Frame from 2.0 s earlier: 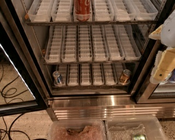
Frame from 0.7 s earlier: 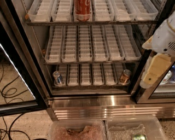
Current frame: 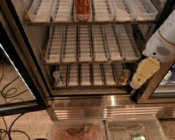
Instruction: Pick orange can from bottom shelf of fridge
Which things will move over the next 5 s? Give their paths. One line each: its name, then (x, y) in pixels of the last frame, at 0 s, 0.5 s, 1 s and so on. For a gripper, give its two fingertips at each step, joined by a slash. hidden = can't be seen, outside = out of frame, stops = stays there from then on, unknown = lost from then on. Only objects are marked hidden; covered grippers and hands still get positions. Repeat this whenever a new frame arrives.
robot gripper with yellow fingers: (133, 87)/(140, 58) (130, 89)/(138, 62) (122, 95)/(131, 71) (114, 100)/(124, 79) (109, 98)/(120, 81) (113, 99)/(122, 86) (118, 101)/(124, 94) (121, 104)/(125, 98) (121, 104)/(125, 98) (123, 102)/(122, 106) (124, 101)/(121, 108)

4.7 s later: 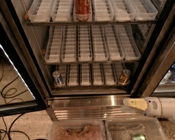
robot gripper with yellow fingers: (124, 101)/(121, 109) (124, 100)/(121, 108) (118, 105)/(118, 109) (108, 113)/(114, 111) (104, 115)/(113, 111) (103, 112)/(113, 110) (103, 111)/(114, 110) (102, 112)/(115, 111) (100, 110)/(115, 110) (96, 104)/(114, 105) (93, 99)/(113, 101)

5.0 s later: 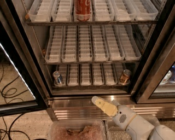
robot gripper with yellow fingers: (93, 99)/(113, 101) (87, 92)/(109, 93) (85, 90)/(109, 91) (78, 93)/(105, 91) (55, 103)/(89, 94) (51, 105)/(88, 94) (47, 108)/(87, 94) (39, 113)/(83, 95) (34, 118)/(79, 94) (36, 116)/(81, 94) (40, 113)/(83, 95)

